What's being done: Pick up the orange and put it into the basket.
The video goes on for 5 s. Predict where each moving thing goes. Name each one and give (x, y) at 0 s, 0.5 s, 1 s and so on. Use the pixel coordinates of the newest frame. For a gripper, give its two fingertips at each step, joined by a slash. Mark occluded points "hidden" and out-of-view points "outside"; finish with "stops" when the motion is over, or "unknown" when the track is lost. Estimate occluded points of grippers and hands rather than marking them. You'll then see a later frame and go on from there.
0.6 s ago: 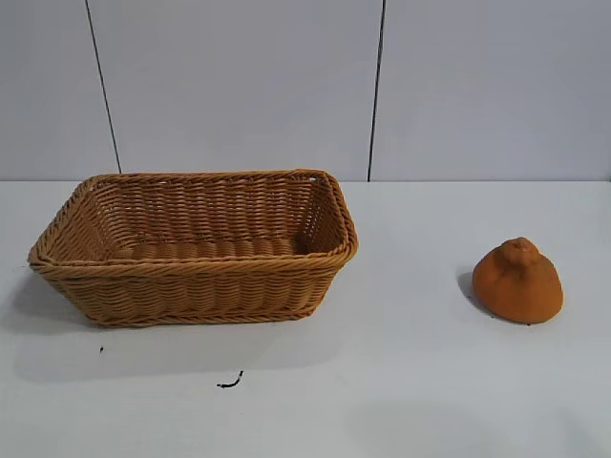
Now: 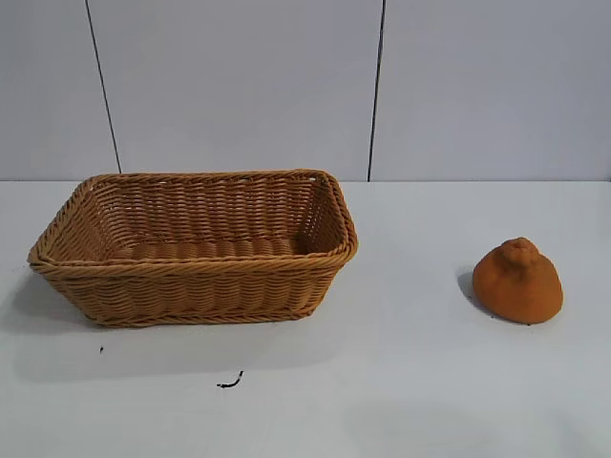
orange with knobby top: (517, 281) (517, 281) (517, 281) (517, 281) (517, 281) (517, 281) (519, 241) (438, 165) (350, 86) (303, 142) (260, 208)
black robot gripper: outside outside outside (535, 102)/(609, 111) (482, 233)/(578, 244) (482, 289)/(573, 294) (514, 254)/(547, 238) (435, 179)/(462, 162) (346, 103)/(374, 84) (292, 135)/(342, 118) (240, 178)/(314, 161)

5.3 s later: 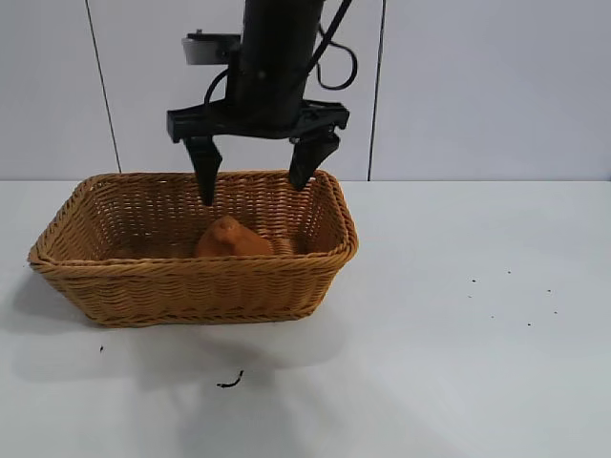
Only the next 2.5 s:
black robot gripper: (207, 205)/(297, 189) (373, 159)/(457, 156) outside outside outside outside

